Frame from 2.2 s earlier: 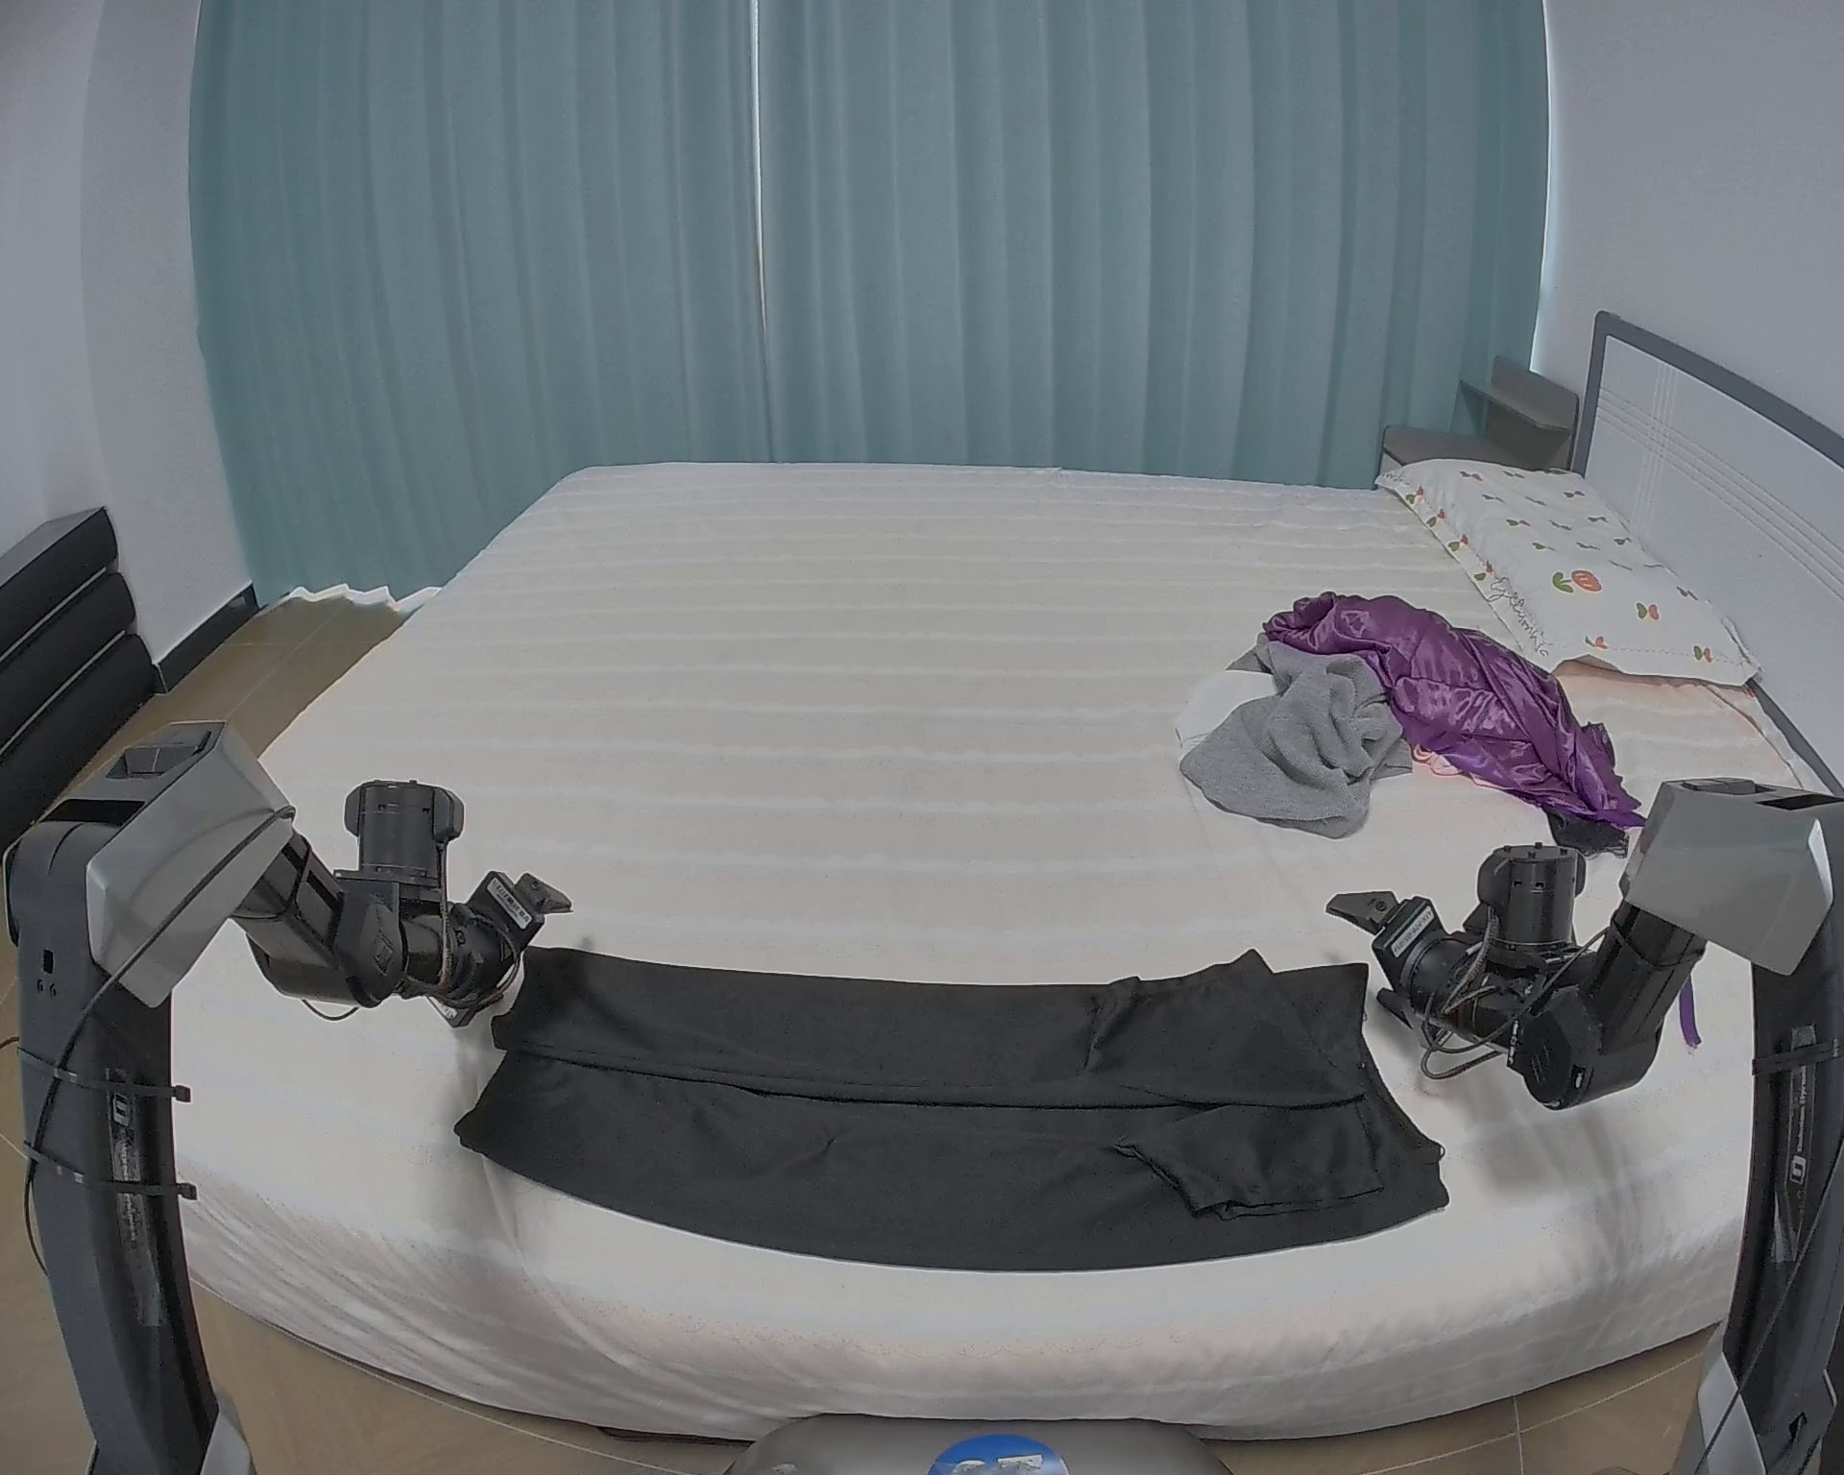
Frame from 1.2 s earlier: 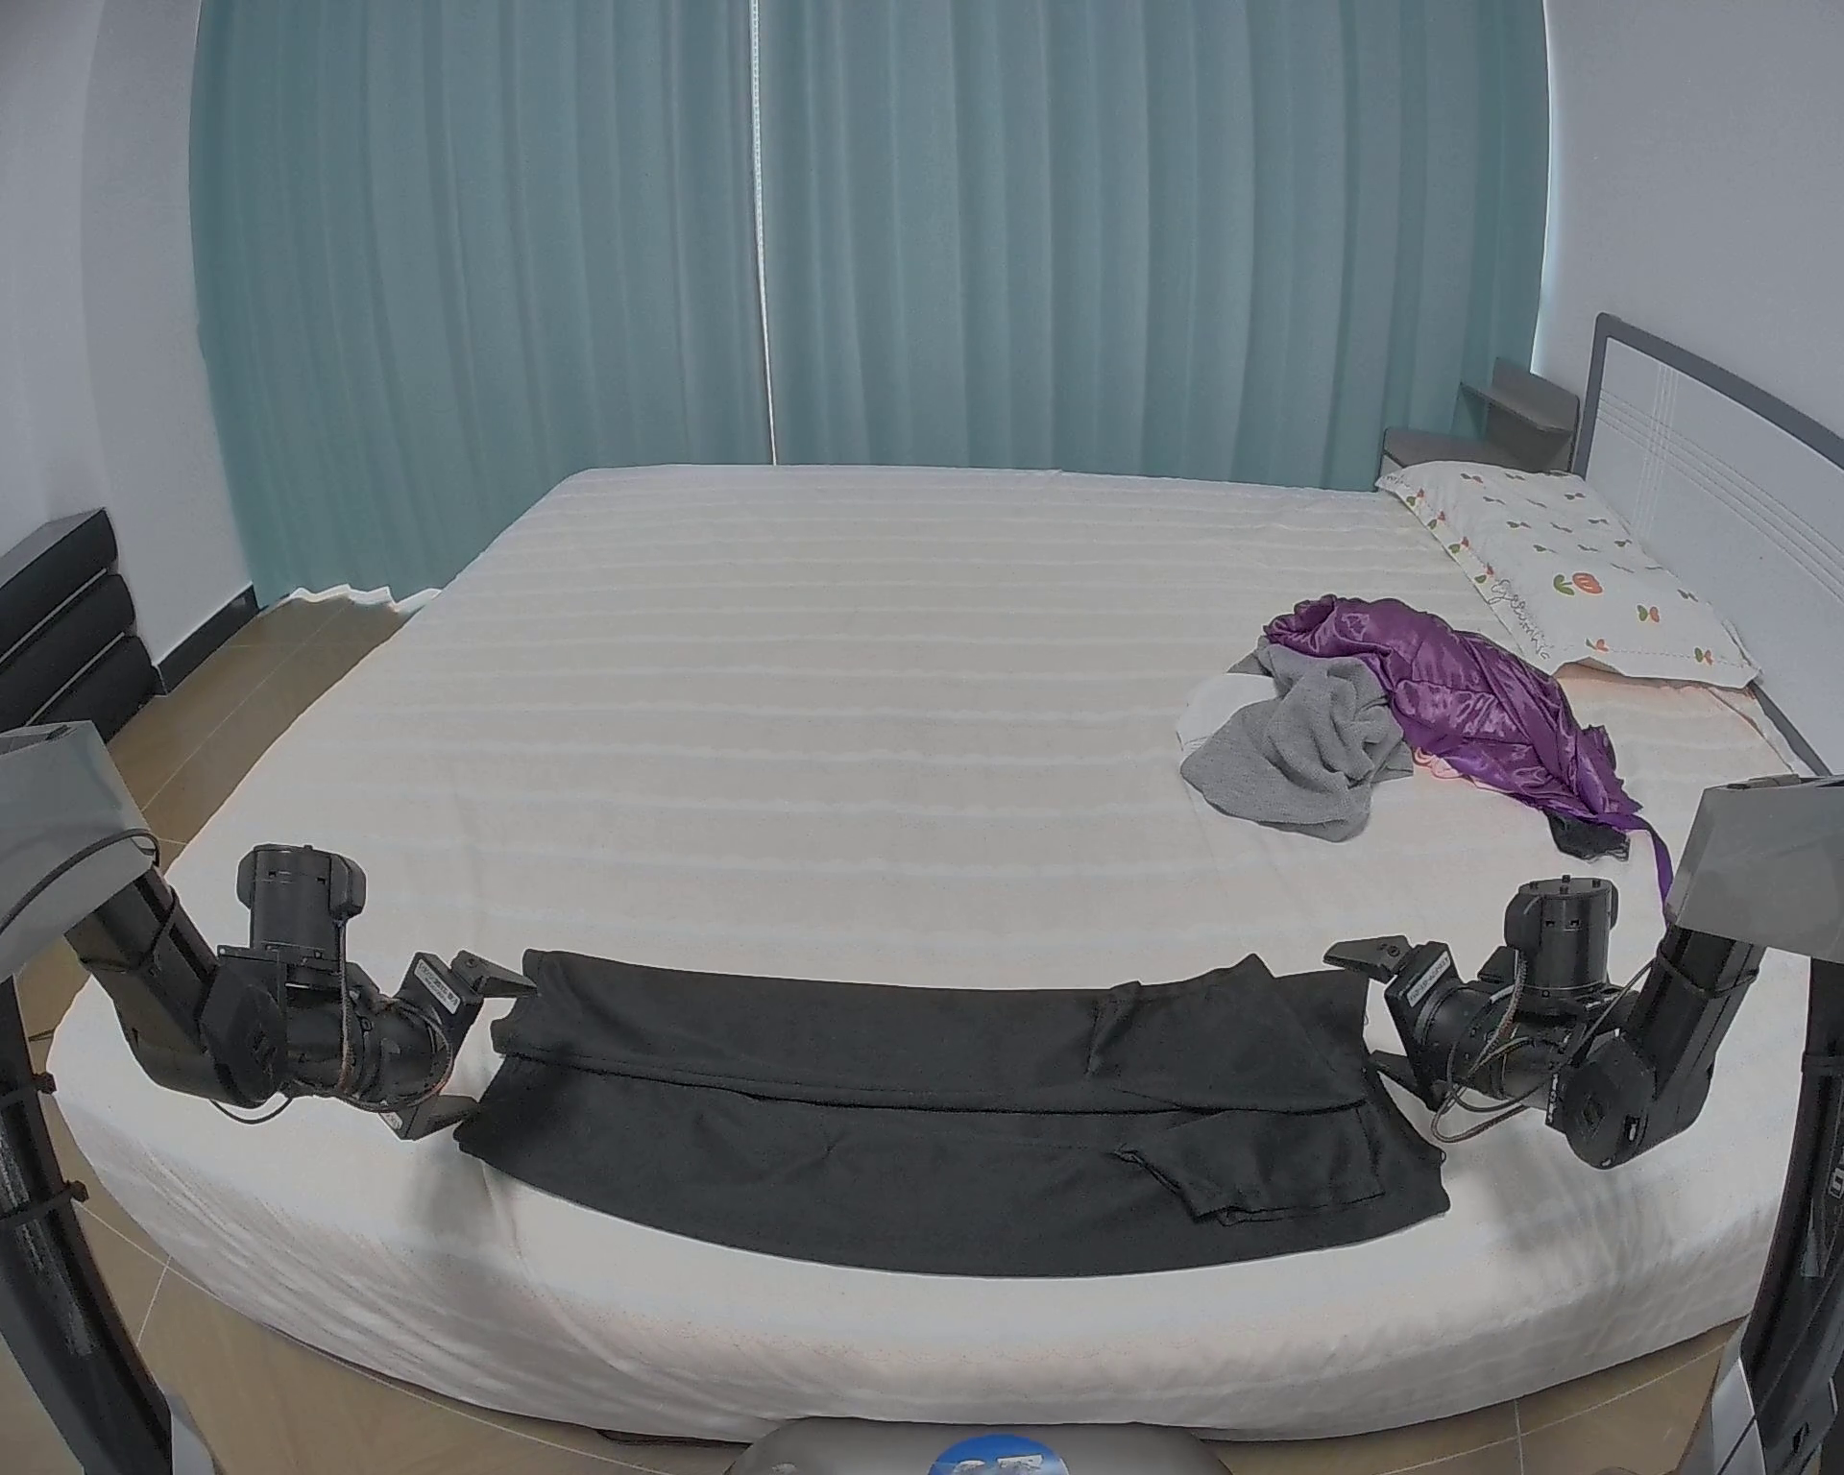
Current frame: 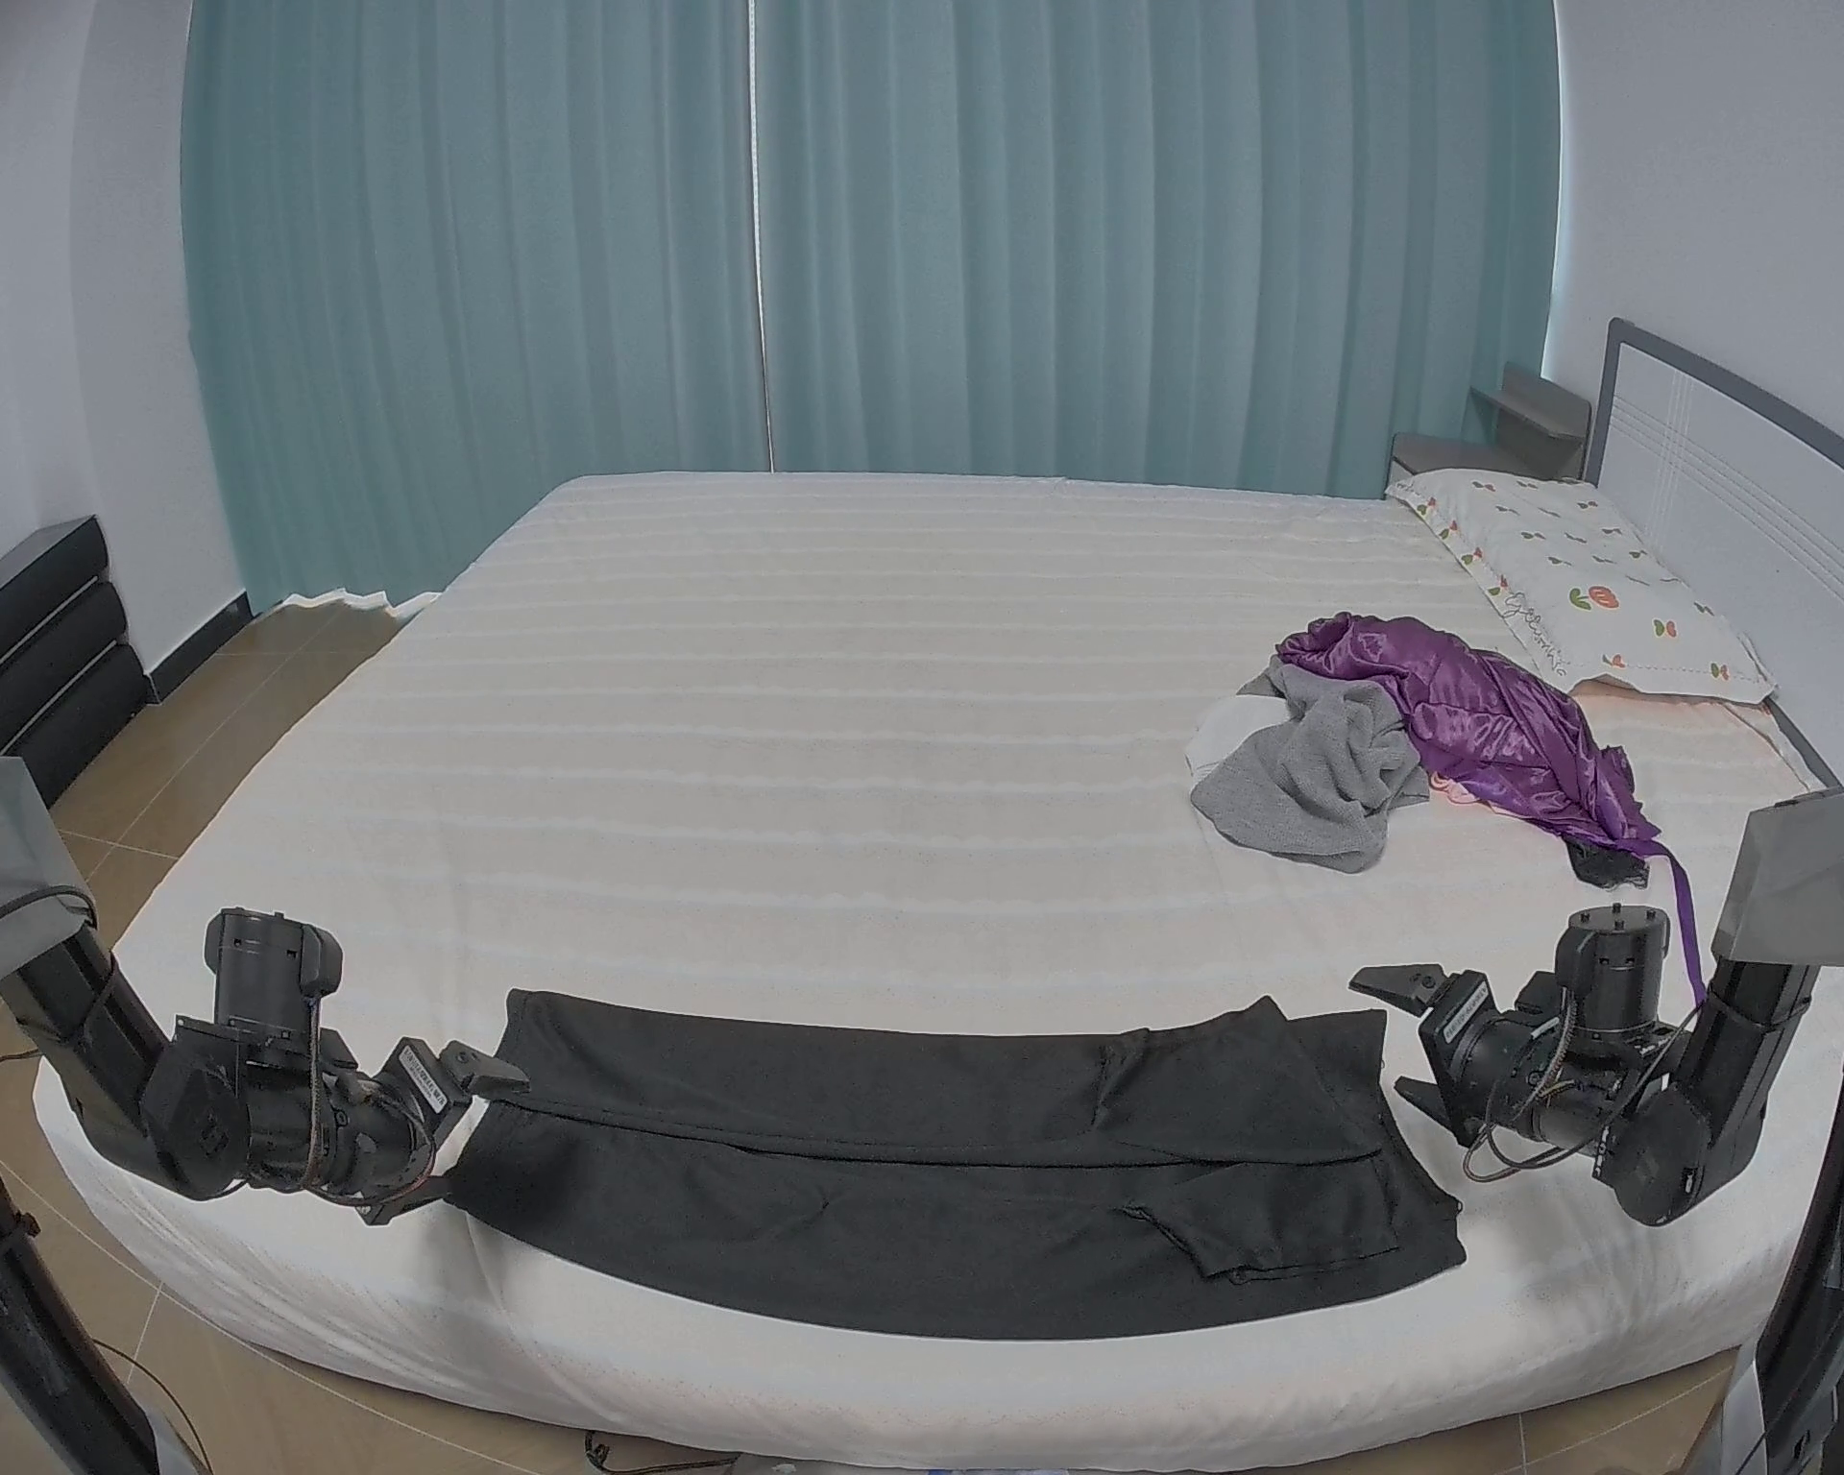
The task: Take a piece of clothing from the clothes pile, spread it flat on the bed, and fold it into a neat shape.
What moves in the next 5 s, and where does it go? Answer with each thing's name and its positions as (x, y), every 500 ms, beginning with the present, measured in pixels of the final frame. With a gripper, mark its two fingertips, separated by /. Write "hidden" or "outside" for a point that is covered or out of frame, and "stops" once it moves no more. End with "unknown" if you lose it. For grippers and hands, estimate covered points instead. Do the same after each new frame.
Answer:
black garment: (959, 1172) (959, 1172) (959, 1172) (959, 1172) (956, 1174) (952, 1175) (951, 1175) (949, 1163) (947, 1142) stops
robot's left gripper: (448, 1178)/(521, 1079) (449, 1200)/(526, 1112) (444, 1205)/(524, 1124) (465, 1190)/(471, 1184) (448, 1209)/(453, 1204) (443, 1230)/(448, 1226) (443, 1236)/(452, 1227) (409, 1251)/(487, 1170) (412, 1249)/(490, 1167) (426, 1249)/(499, 1164) (427, 1245)/(499, 1157)
robot's right gripper: (1358, 983)/(1400, 1083) (1365, 1028)/(1408, 1126) (1362, 1035)/(1406, 1132) (1363, 1038)/(1407, 1135) (1384, 1056)/(1433, 1152) (1394, 1069)/(1449, 1157) (1382, 1088)/(1441, 1173) (1351, 1111)/(1414, 1192) (1317, 1115)/(1374, 1207) (1274, 1134)/(1331, 1229) (1256, 1131)/(1318, 1222)

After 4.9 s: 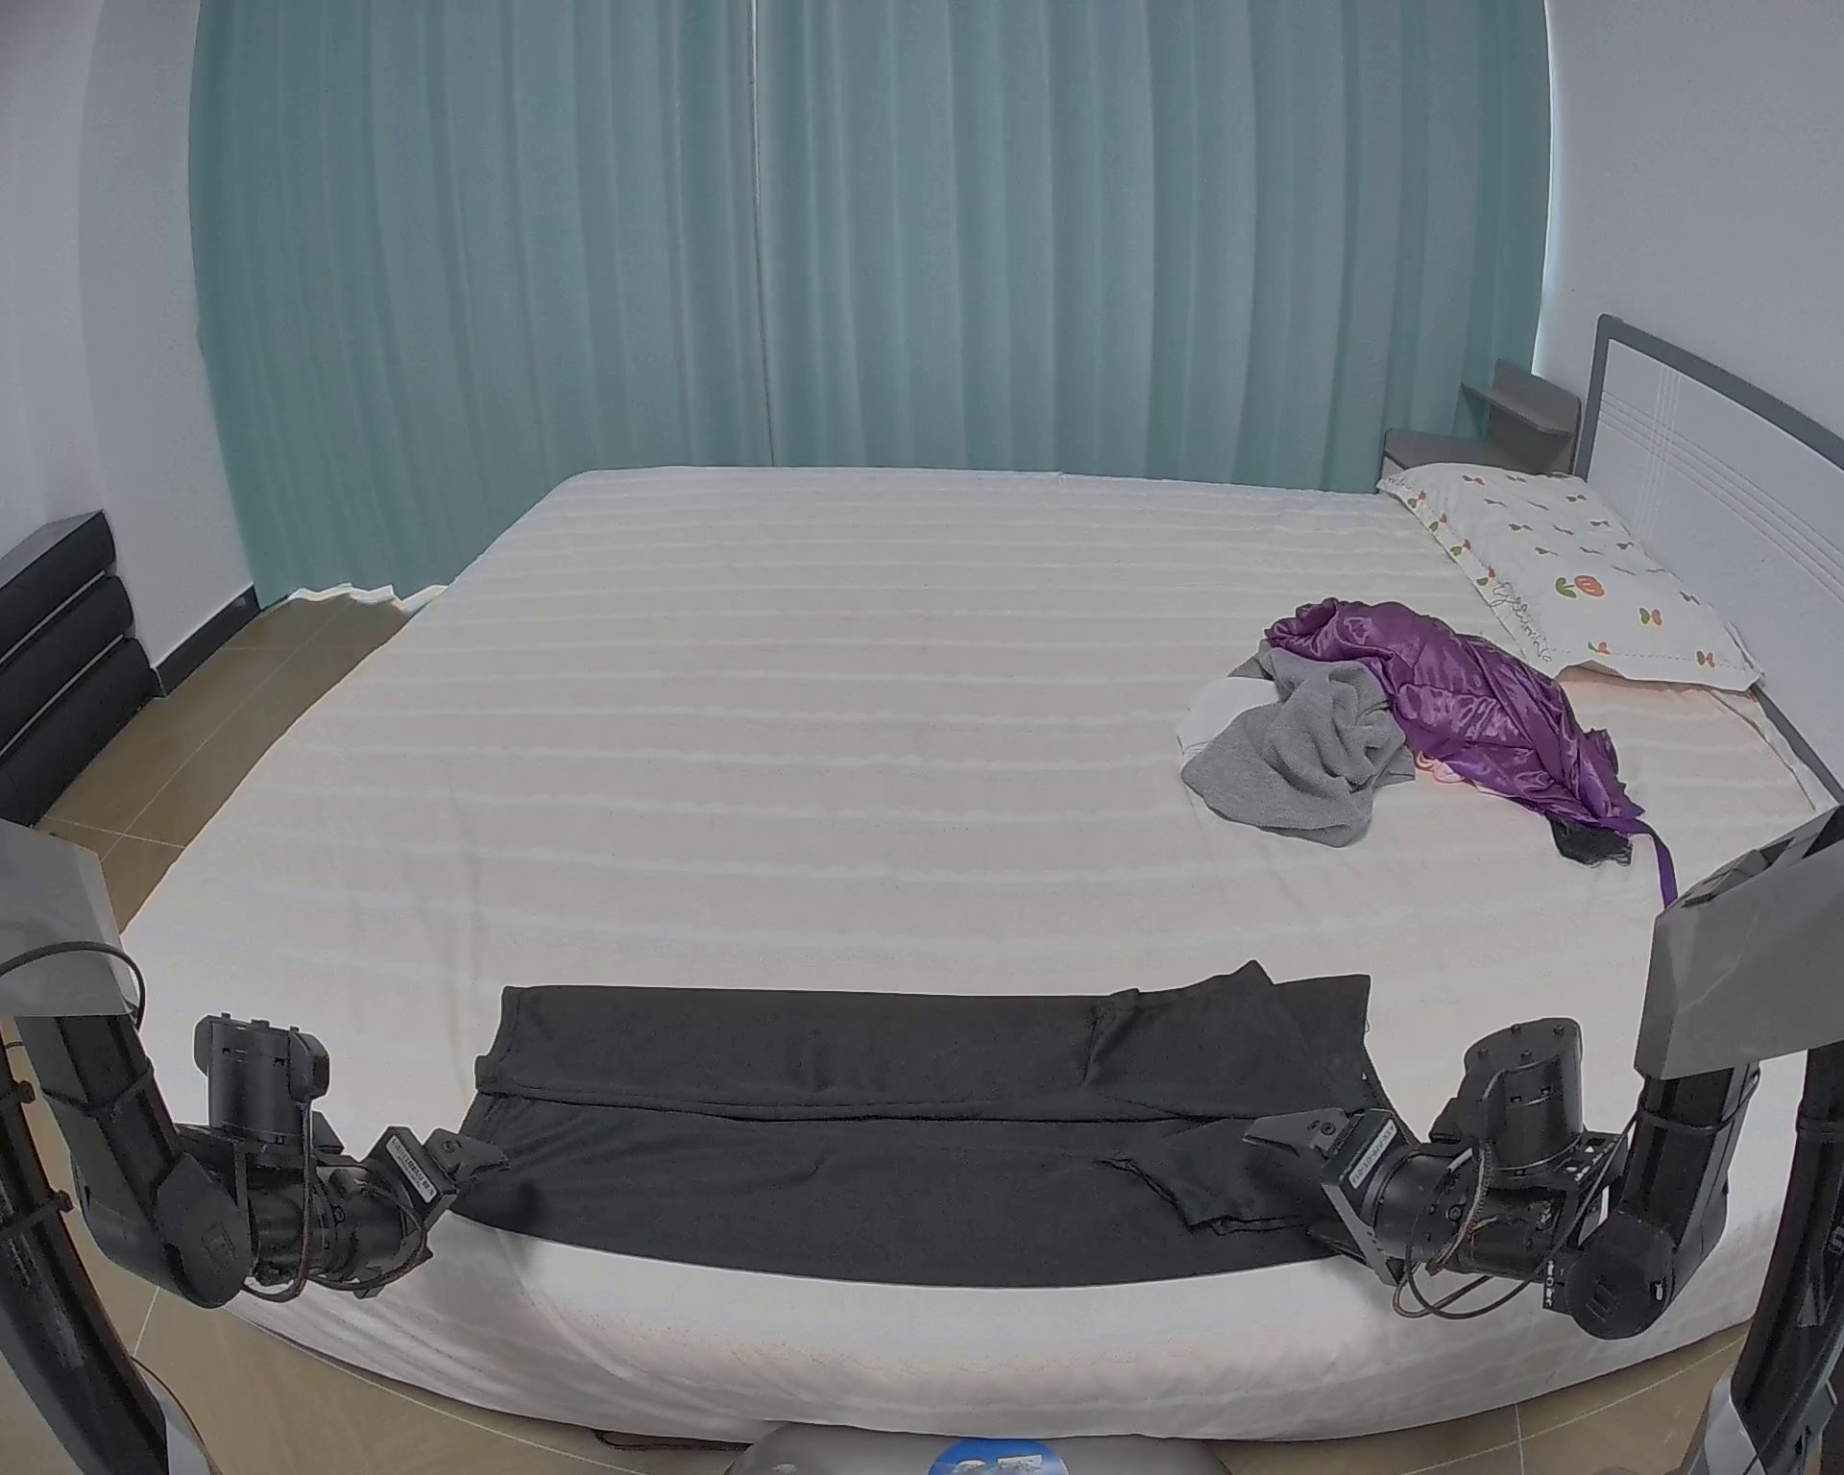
robot's left gripper: (427, 1245)/(499, 1158) (426, 1245)/(498, 1158) (424, 1244)/(496, 1156) (422, 1245)/(493, 1157) (421, 1243)/(492, 1154) (416, 1233)/(487, 1144) (416, 1233)/(486, 1143) (411, 1231)/(480, 1140) (405, 1223)/(472, 1132) (408, 1203)/(471, 1107) (403, 1172)/(465, 1074)
robot's right gripper: (1256, 1133)/(1317, 1225) (1276, 1173)/(1294, 1199) (1289, 1184)/(1293, 1189) (1292, 1209)/(1296, 1213) (1261, 1190)/(1335, 1263) (1258, 1153)/(1322, 1243) (1231, 1147)/(1298, 1237) (1276, 1144)/(1359, 1215) (1318, 1132)/(1410, 1193) (1267, 1067)/(1335, 1151) (1280, 1071)/(1341, 1156)

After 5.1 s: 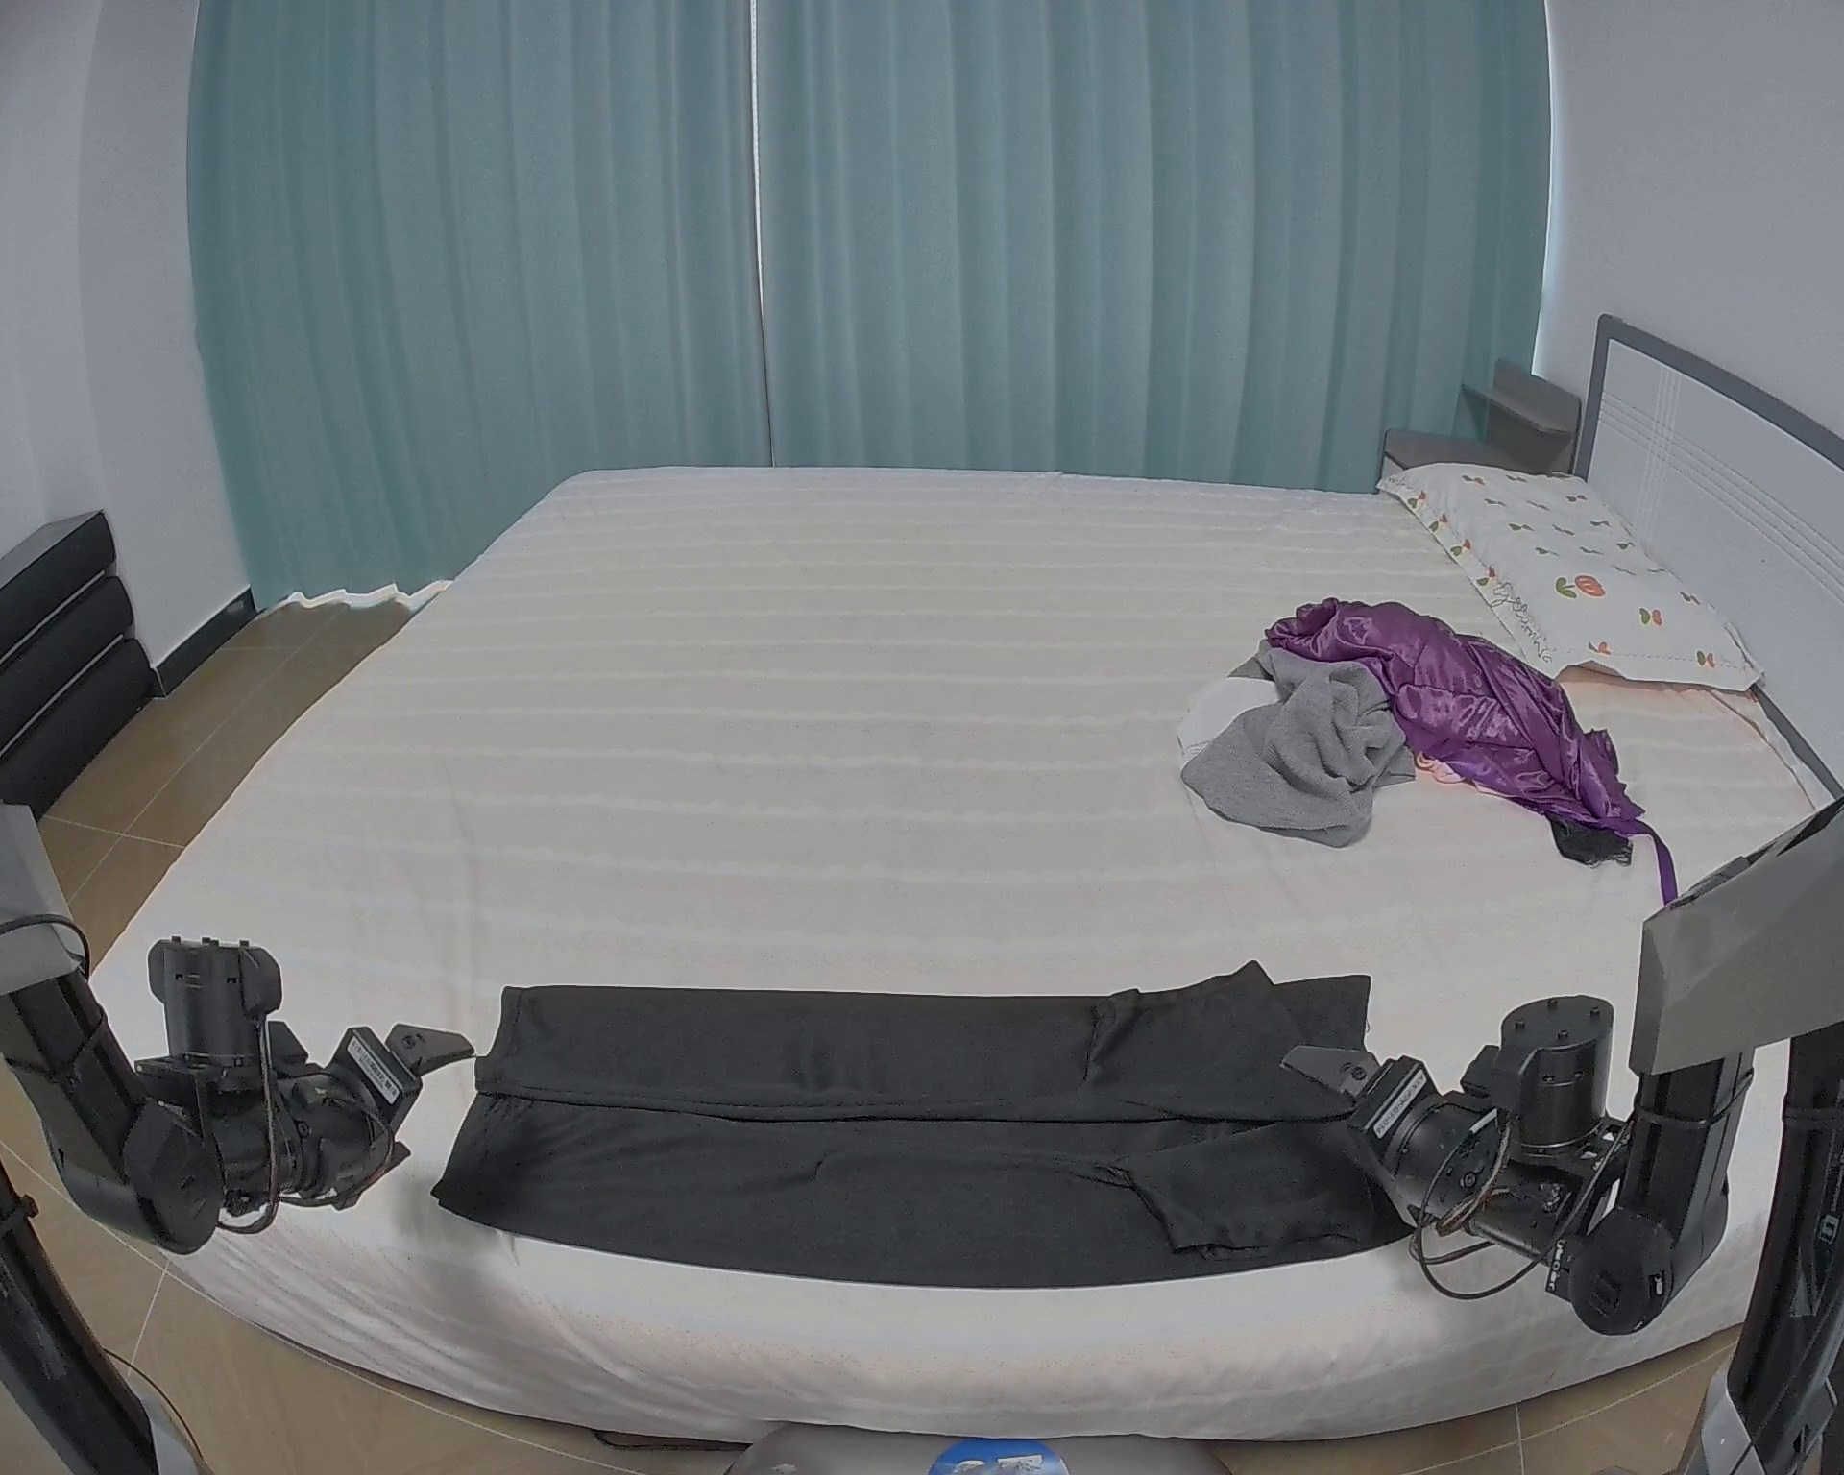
robot's left gripper: (404, 1148)/(465, 1049) (457, 994)/(521, 901) (506, 976)/(574, 896) (514, 993)/(583, 917) (503, 999)/(576, 927) (495, 1007)/(572, 940) (518, 982)/(525, 977) (513, 974)/(517, 970) (508, 973)/(515, 966) (483, 1021)/(557, 952) (479, 1060)/(566, 1022)
robot's right gripper: (1295, 1061)/(1352, 1149) (1320, 1040)/(1363, 1138) (1341, 1038)/(1369, 1146) (1334, 1048)/(1362, 1156) stops

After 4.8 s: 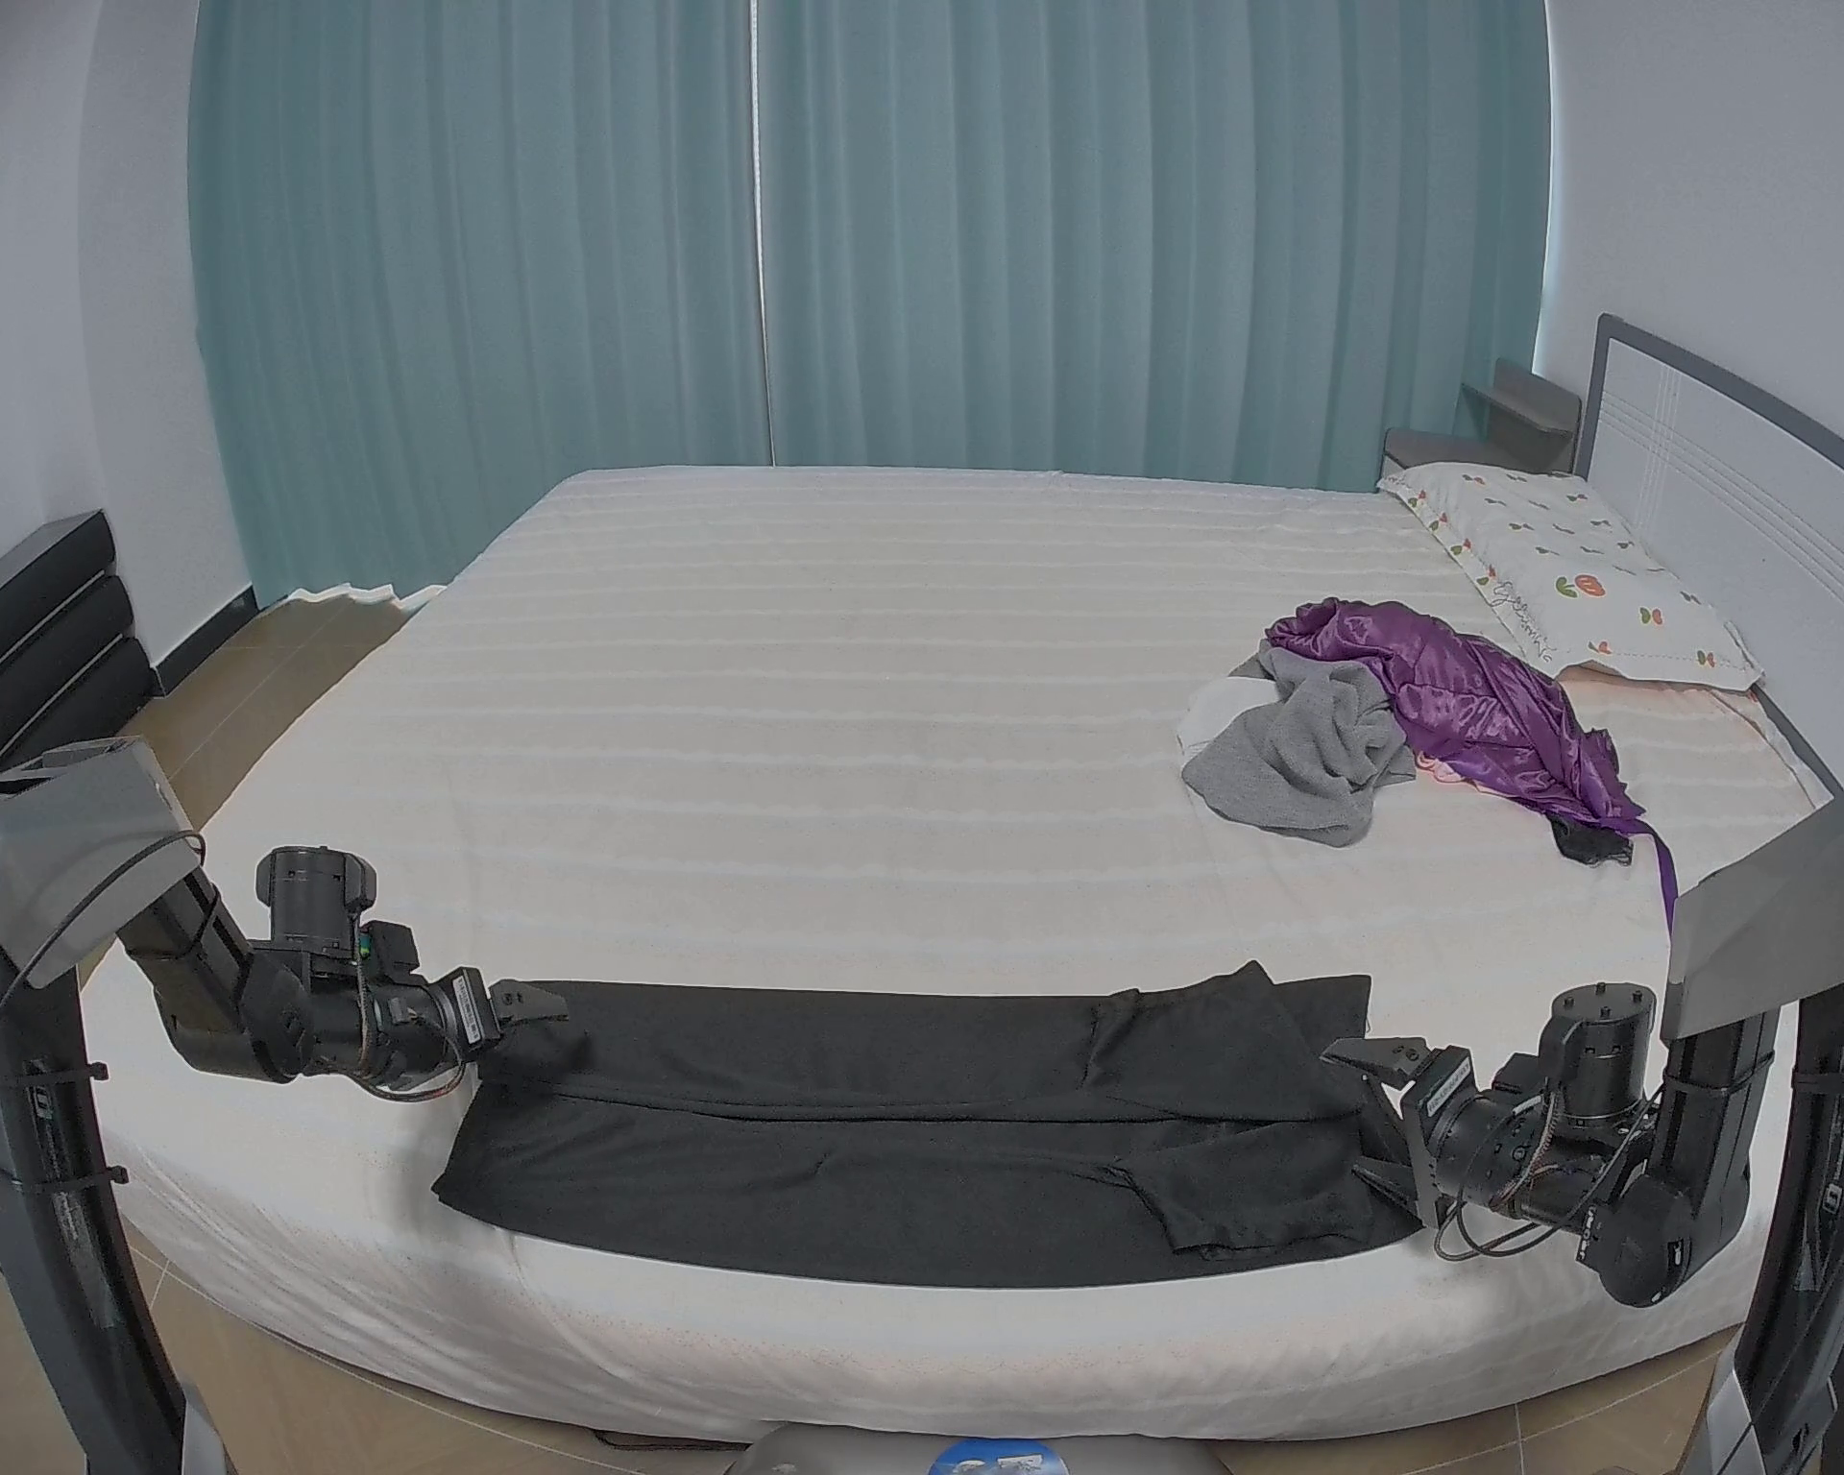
black garment: (945, 1129) (945, 1129) (945, 1129) (945, 1129) (945, 1122) (945, 1088) (933, 1075) (892, 1075) (832, 1076) (769, 1077) (742, 1089)
robot's left gripper: (478, 1049)/(563, 1006) (485, 1068)/(575, 1035) (500, 1088)/(588, 1062) (539, 1079)/(547, 1077) (535, 1072)/(543, 1069) (536, 1067)/(544, 1065) (558, 1026)/(566, 1021) (568, 975)/(576, 969) (642, 962)/(652, 958) (770, 969)/(781, 966) (815, 986)/(832, 982)
robot's right gripper: (1332, 1054)/(1361, 1162) (1332, 1055)/(1361, 1162) (1331, 1056)/(1361, 1163) (1334, 1053)/(1362, 1161) (1360, 1030)/(1384, 1141) (1448, 973)/(1454, 1088) (1445, 982)/(1453, 1096) (1441, 986)/(1449, 1100) stops

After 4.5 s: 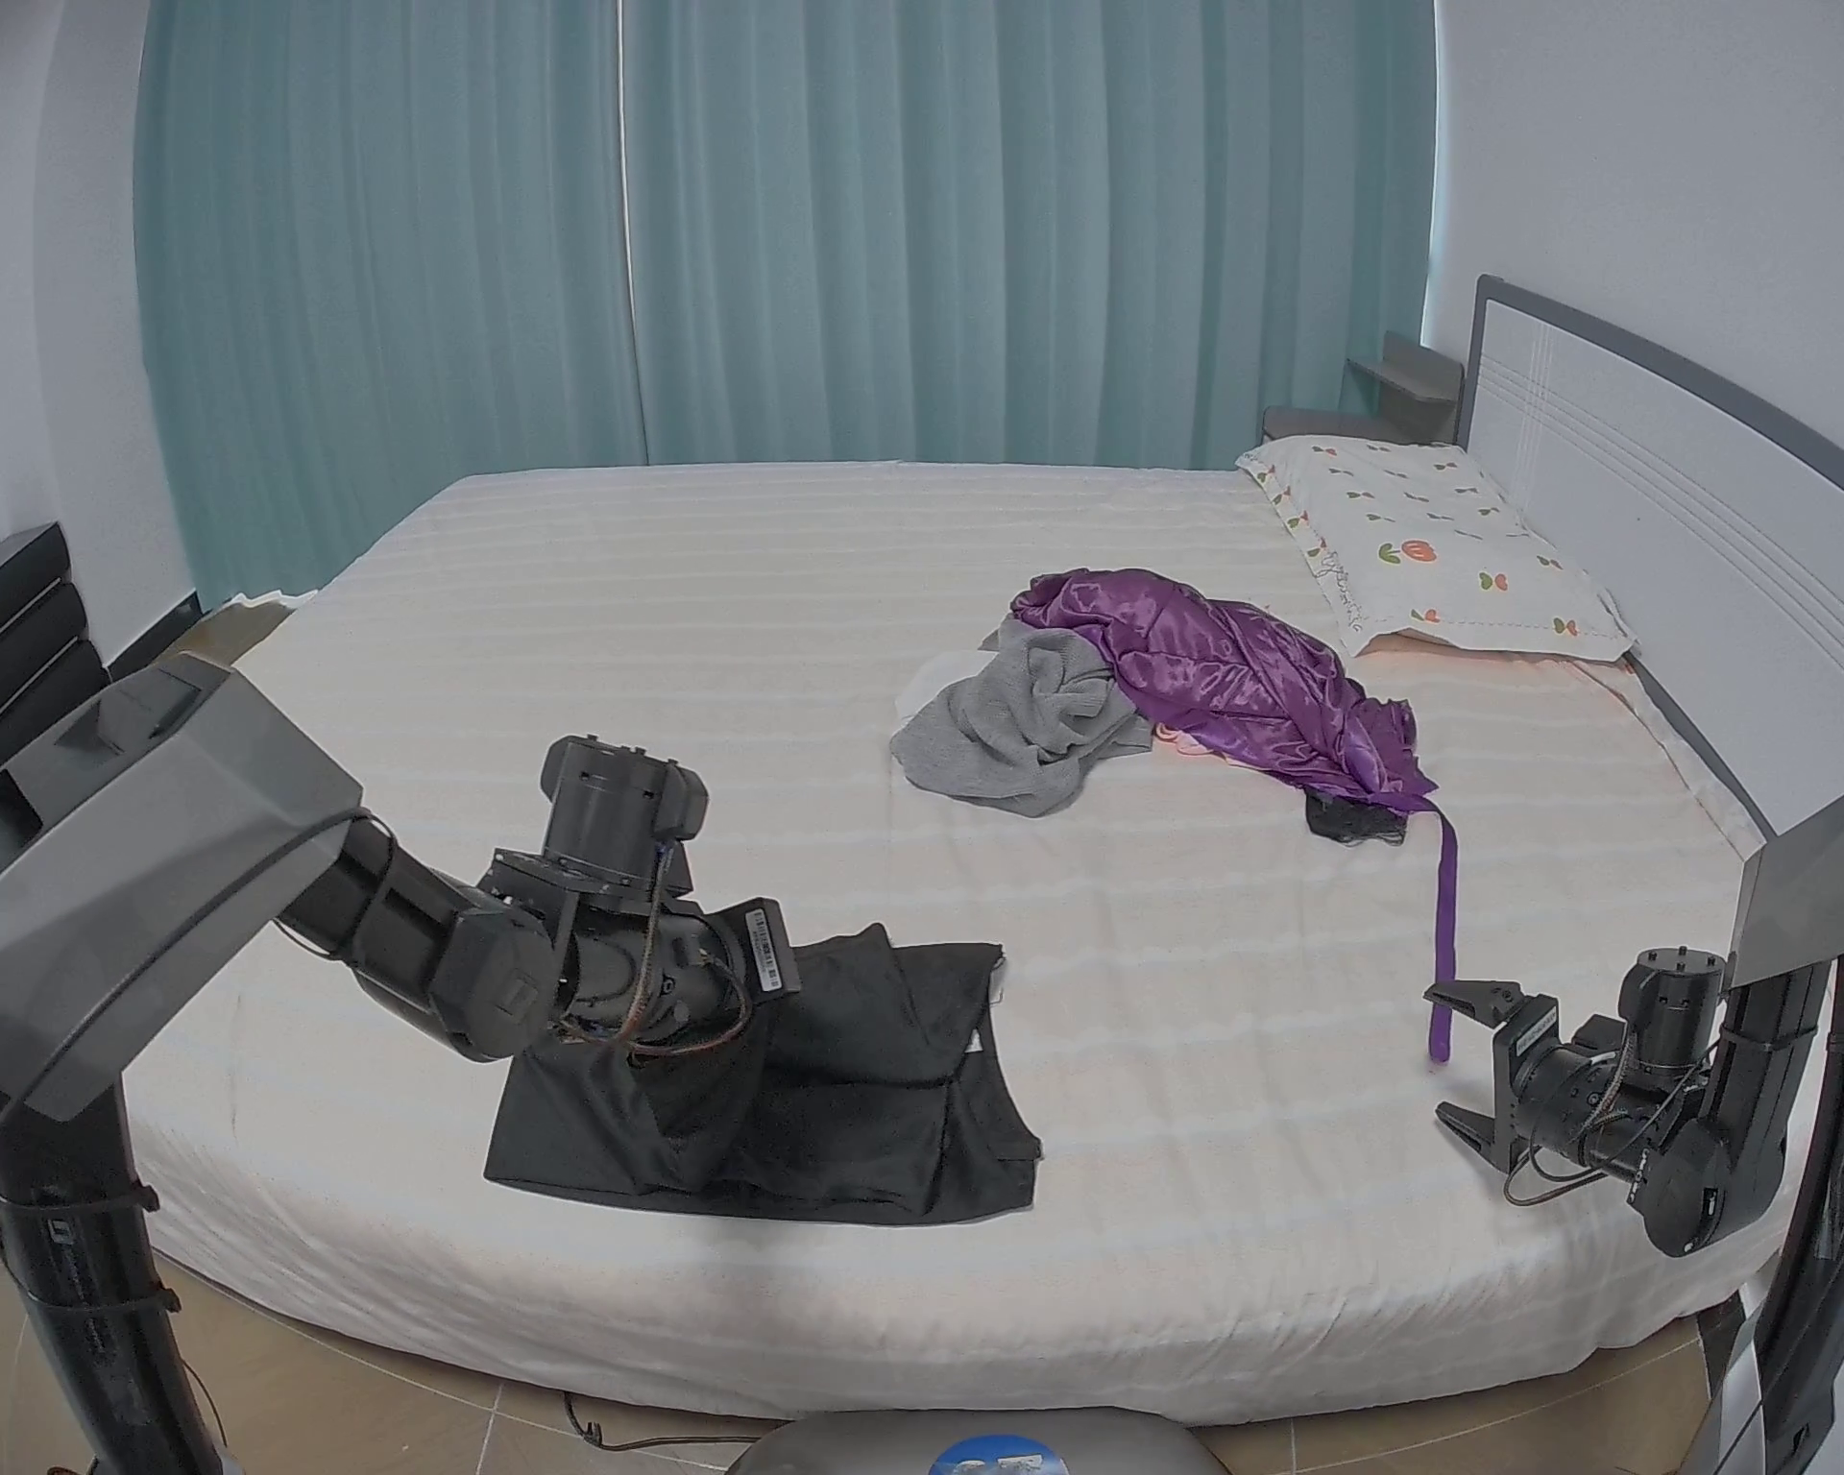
black garment: (769, 1077) (742, 1089) (715, 1100) (753, 1099) (792, 1098) (869, 1098) (969, 1105) (1000, 1111) (1007, 1113) (1046, 1118) (1046, 1118)
robot's left gripper: (770, 969)/(781, 966) (815, 986)/(832, 982) (740, 1009)/(873, 959) (590, 1044)/(691, 949) (565, 1086)/(638, 972) (566, 1102)/(633, 985) (588, 1103)/(651, 985) (598, 1111)/(663, 996) stops
robot's right gripper: (1434, 994)/(1444, 1107) (1430, 996)/(1441, 1108) (1430, 997)/(1441, 1110) (1429, 1000)/(1441, 1112) (1429, 1000)/(1441, 1112) (1428, 1000)/(1441, 1111) (1364, 1007)/(1402, 1107) (1165, 1078)/(1263, 1139) (1045, 1074)/(1179, 1100) (1089, 1090)/(1224, 1104) (1229, 1167)/(1365, 1167)

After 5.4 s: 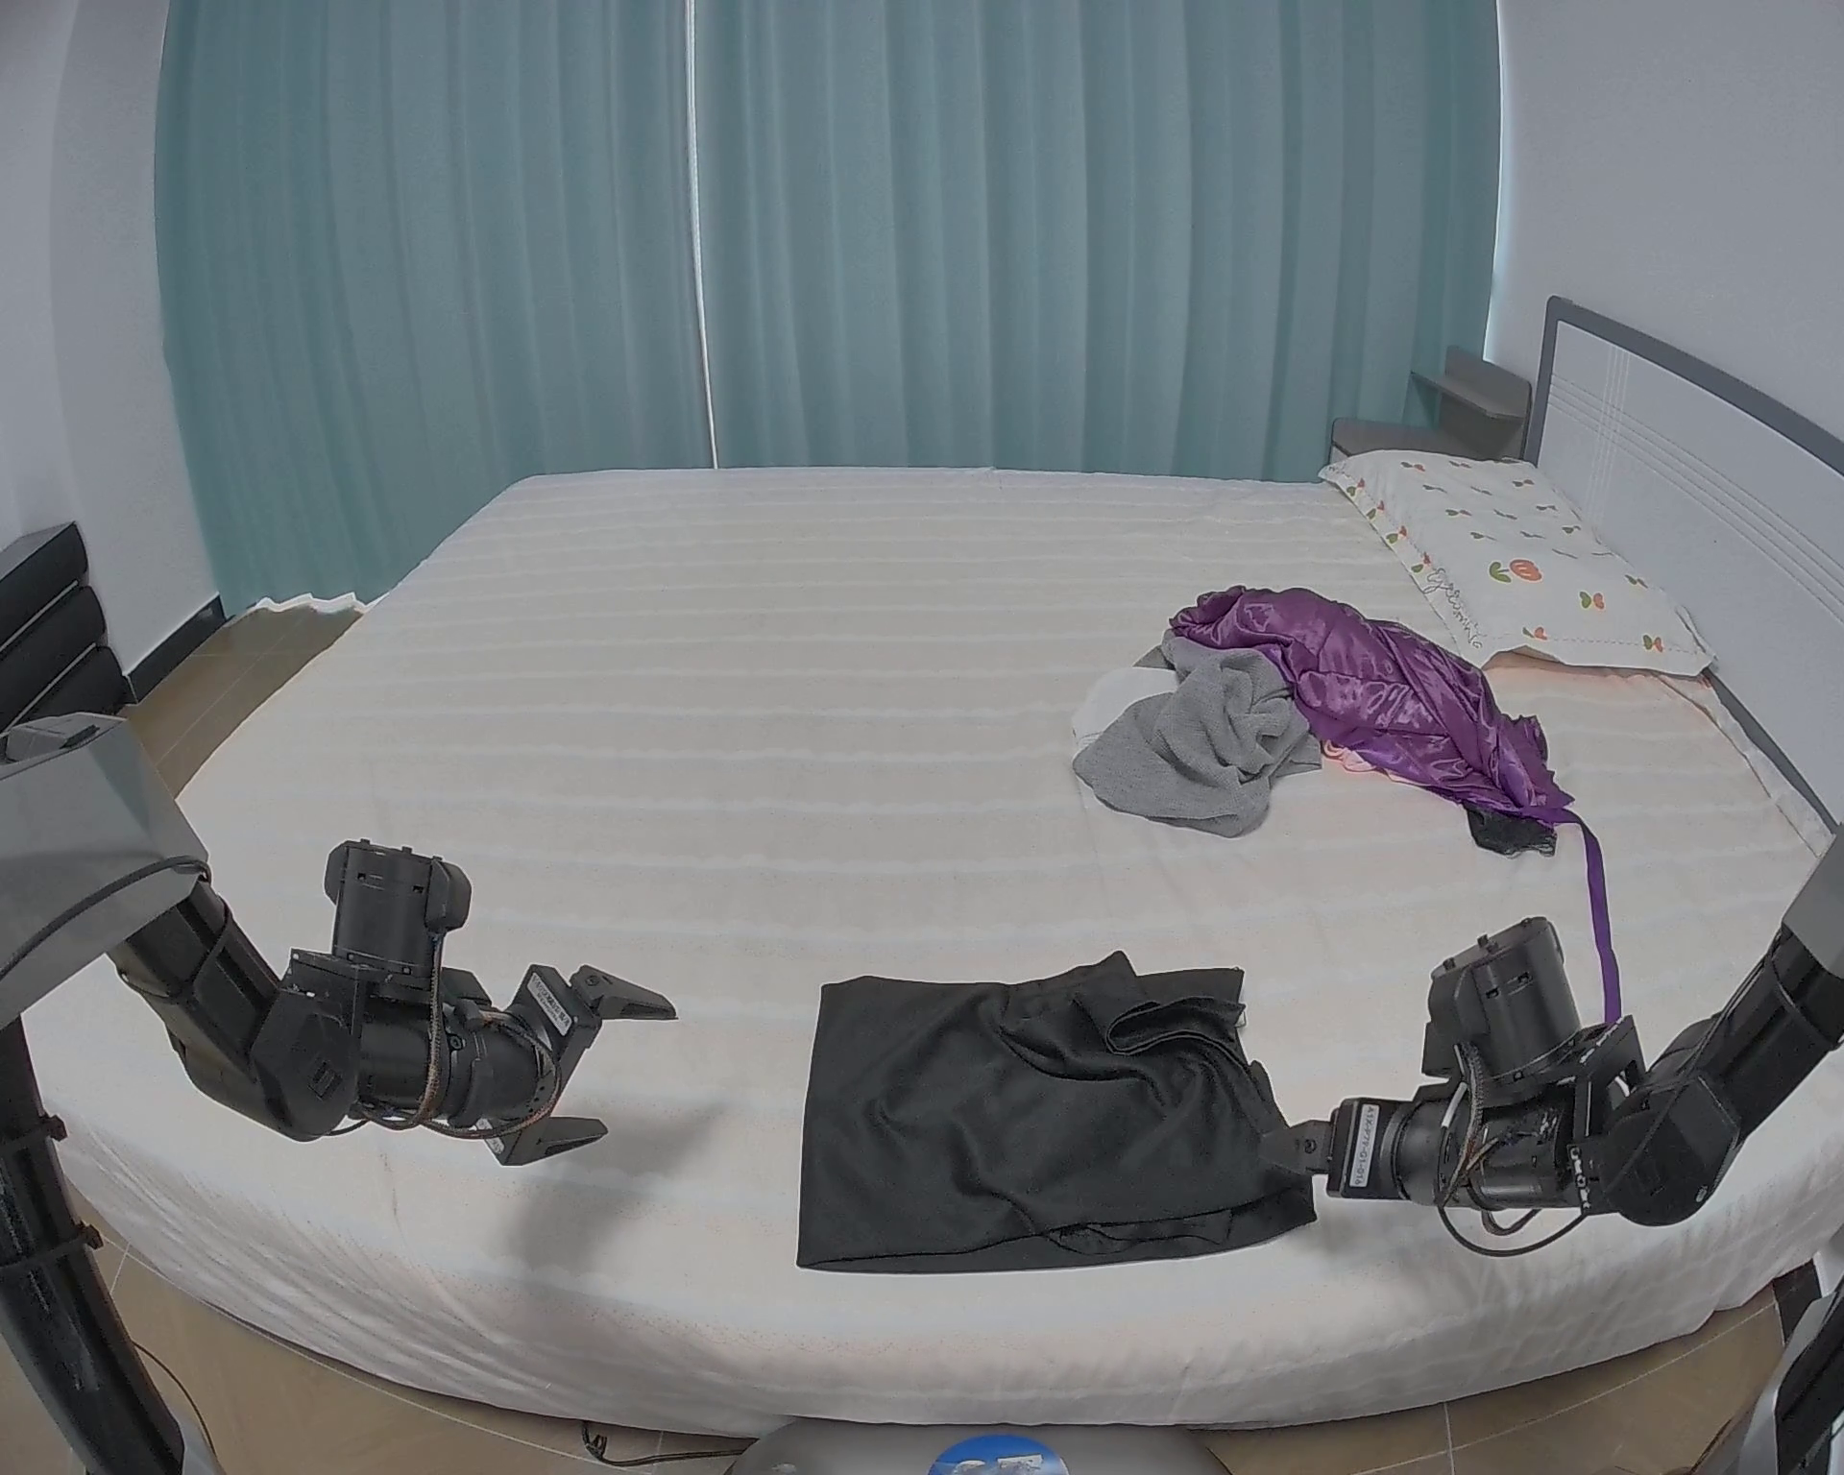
robot's left gripper: (604, 1122)/(669, 1009) (605, 1124)/(671, 1011) (606, 1125)/(672, 1012) (607, 1125)/(673, 1012) (607, 1125)/(673, 1012) (608, 1124)/(674, 1012) (611, 1126)/(677, 1014) (611, 1127)/(678, 1015) (611, 1127)/(677, 1015) (611, 1127)/(677, 1015) (620, 1086)/(693, 978)
robot's right gripper: (1273, 1149)/(1402, 1157) (1226, 1124)/(1310, 1137) (1302, 1166)/(1308, 1167) (1243, 1089)/(1353, 1120) (1162, 983)/(1262, 1046) (1106, 974)/(1203, 1046) (1110, 950)/(1201, 1023) (1221, 913)/(1296, 994) (1149, 928)/(1236, 1002) (1165, 965)/(1198, 983) (1239, 941)/(1244, 945)

